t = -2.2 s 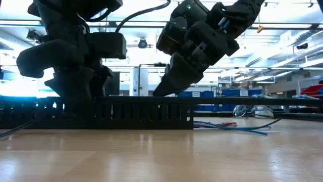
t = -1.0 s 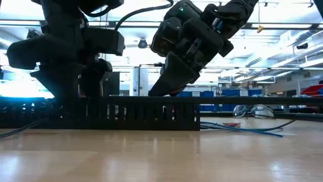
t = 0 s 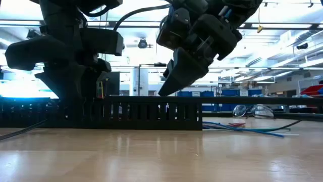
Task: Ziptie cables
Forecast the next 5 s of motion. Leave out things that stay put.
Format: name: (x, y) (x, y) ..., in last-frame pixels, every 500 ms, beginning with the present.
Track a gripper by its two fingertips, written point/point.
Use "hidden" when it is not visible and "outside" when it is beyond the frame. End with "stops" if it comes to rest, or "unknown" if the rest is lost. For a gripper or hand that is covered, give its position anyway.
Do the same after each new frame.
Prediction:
long black duct cover: (215, 101) (212, 101) (210, 101) (209, 100) (209, 100) (208, 100) (208, 100) (208, 100) stops
black tie strap: (24, 130) (24, 130) (23, 129) (24, 129) (25, 129) (25, 128) (26, 128) (28, 132) (30, 137) (34, 139) (36, 141)
left gripper: (76, 116)/(91, 110) (76, 116)/(92, 110) (78, 116)/(92, 110) (83, 114)/(96, 109) (88, 113)/(99, 108) (88, 113)/(99, 108) (89, 113)/(99, 109) (95, 114)/(103, 109) (102, 114)/(107, 109) (105, 115)/(110, 110) (96, 117)/(104, 112)
right gripper: (158, 95)/(166, 93) (152, 94)/(168, 94) (147, 94)/(170, 96) (146, 94)/(170, 96) (145, 94)/(169, 96) (145, 94)/(169, 96) (145, 94)/(169, 96) (149, 92)/(165, 94) (154, 89)/(162, 91) (158, 94)/(161, 96) (156, 96)/(161, 97)

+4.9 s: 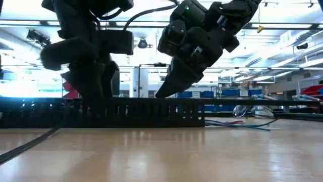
black slotted cable duct: (102, 113) (103, 113) (104, 113) (106, 113) (111, 113) stops
long black duct cover: (206, 102) (207, 102) (208, 101) (209, 101) (214, 101) stops
bundle of coloured wires: (235, 125) (237, 125) (241, 126) (245, 126) (251, 125) stops
black tie strap: (36, 141) (35, 139) (33, 138) (34, 140) (61, 150) (55, 151) stops
left gripper: (98, 116)/(106, 111) (86, 120)/(96, 114) (83, 124)/(93, 119) (85, 124)/(94, 119) (95, 125)/(101, 120) (94, 124)/(100, 119) (98, 124)/(104, 119) (110, 122)/(116, 117) stops
right gripper: (155, 96)/(161, 97) (156, 96)/(162, 97) (157, 96)/(178, 96) (154, 96)/(175, 97) (156, 84)/(178, 83) (143, 94)/(169, 94) stops

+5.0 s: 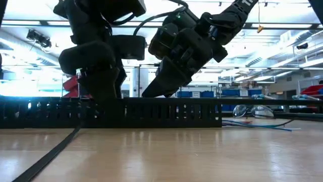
long black duct cover: (212, 101) (213, 101) (213, 101) (212, 101) (211, 101) (210, 101) (210, 101) (209, 101) stops
black tie strap: (57, 150) (51, 147) (47, 144) (44, 142) (45, 147) (45, 148) (49, 150) (46, 148) (38, 143) (38, 144) (40, 139)
left gripper: (110, 120)/(116, 115) (105, 121)/(112, 116) (100, 121)/(108, 116) (96, 122)/(105, 117) (97, 122)/(104, 117) (95, 122)/(103, 117) (97, 122)/(104, 117) (94, 122)/(102, 117) (88, 123)/(98, 118) (86, 124)/(97, 119) (80, 123)/(93, 118)
right gripper: (142, 96)/(168, 97) (141, 96)/(167, 97) (140, 96)/(166, 97) (139, 93)/(164, 95) (142, 87)/(163, 89) (150, 95)/(157, 96) (151, 90)/(155, 92) (153, 95)/(164, 96) (142, 96)/(169, 96) stops

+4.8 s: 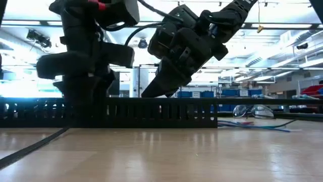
black slotted cable duct: (109, 113) (111, 113) (112, 113) (114, 113) (117, 113) (116, 113) (116, 113) (116, 113) (117, 113) (116, 113) (110, 113)
long black duct cover: (206, 101) (208, 101) (208, 101) (210, 101) (212, 101) (210, 101) (208, 101) (209, 101) (210, 101) (207, 101) (192, 102)
bundle of coloured wires: (250, 126) (257, 126) (260, 127) (264, 127) (269, 126) (267, 126) (267, 126) (268, 126) (268, 126) (265, 126) (252, 125)
black tie strap: (38, 145) (43, 131) (43, 130) (45, 131) (49, 134) (48, 135) (47, 135) (50, 137) (55, 140) (54, 140) (48, 138)
left gripper: (83, 124)/(94, 119) (75, 120)/(91, 115) (74, 121)/(90, 116) (78, 121)/(91, 116) (84, 120)/(96, 115) (82, 120)/(95, 115) (67, 120)/(88, 115) (52, 122)/(76, 117) (48, 124)/(68, 119) (63, 124)/(75, 119) (68, 123)/(81, 118)
right gripper: (141, 96)/(168, 97) (144, 96)/(169, 97) (143, 96)/(168, 97) (144, 89)/(167, 92) (147, 86)/(170, 87) (143, 95)/(167, 95) (139, 96)/(165, 97) (143, 94)/(167, 94) (150, 93)/(170, 93) (158, 96)/(163, 97) (149, 96)/(156, 97)

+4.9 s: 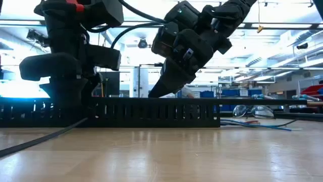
long black duct cover: (193, 102) (191, 101) (188, 101) (182, 101) (174, 101) (177, 101) (179, 102) (178, 102) (178, 102) (173, 101) (168, 101)
black tie strap: (47, 138) (48, 139) (47, 139) (44, 136) (52, 144) (62, 147) (69, 150) (62, 150) (56, 151) (61, 150) (64, 150)
left gripper: (69, 123)/(81, 118) (66, 123)/(80, 118) (63, 122)/(77, 117) (57, 122)/(73, 117) (65, 120)/(79, 115) (63, 118)/(79, 113) (60, 117)/(77, 112) (49, 120)/(67, 115) (39, 123)/(58, 117) (41, 123)/(59, 117) (42, 123)/(60, 117)
right gripper: (148, 96)/(155, 97) (149, 96)/(157, 97) (147, 96)/(158, 97) (139, 95)/(159, 96) (159, 92)/(163, 94) (162, 95)/(166, 96) (164, 96)/(170, 96) (159, 87)/(173, 86) (154, 77)/(176, 76) (150, 90)/(172, 90) (138, 95)/(163, 97)

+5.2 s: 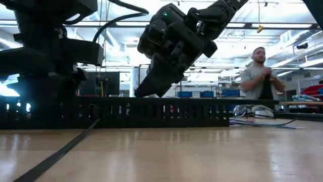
long black duct cover: (167, 101) (167, 101) (167, 101) (165, 101) (163, 101) (153, 101) (145, 101) (144, 101) stops
bundle of coloured wires: (257, 124) (258, 124) (259, 124) (261, 124) (262, 124) (262, 124) stops
black tie strap: (64, 150) (65, 150) (68, 150) (75, 150) (81, 149) (82, 149) (83, 149) (83, 149) (89, 149) (96, 149) (96, 149)
left gripper: (43, 123)/(61, 117) (21, 121)/(47, 115) (9, 120)/(39, 114) (13, 121)/(38, 115) (17, 122)/(37, 116) (18, 122)/(37, 116) (29, 115)/(43, 111) (7, 110)/(28, 107) (2, 113)/(20, 109) (3, 117)/(15, 112) (3, 117)/(15, 112)
right gripper: (135, 95)/(160, 97) (136, 95)/(161, 97) (137, 95)/(162, 96) (138, 96)/(163, 96) (140, 96)/(165, 96) (125, 95)/(155, 97) (114, 95)/(145, 97) (112, 95)/(143, 97) (110, 79)/(141, 88) (110, 66)/(140, 81) (118, 85)/(148, 91)

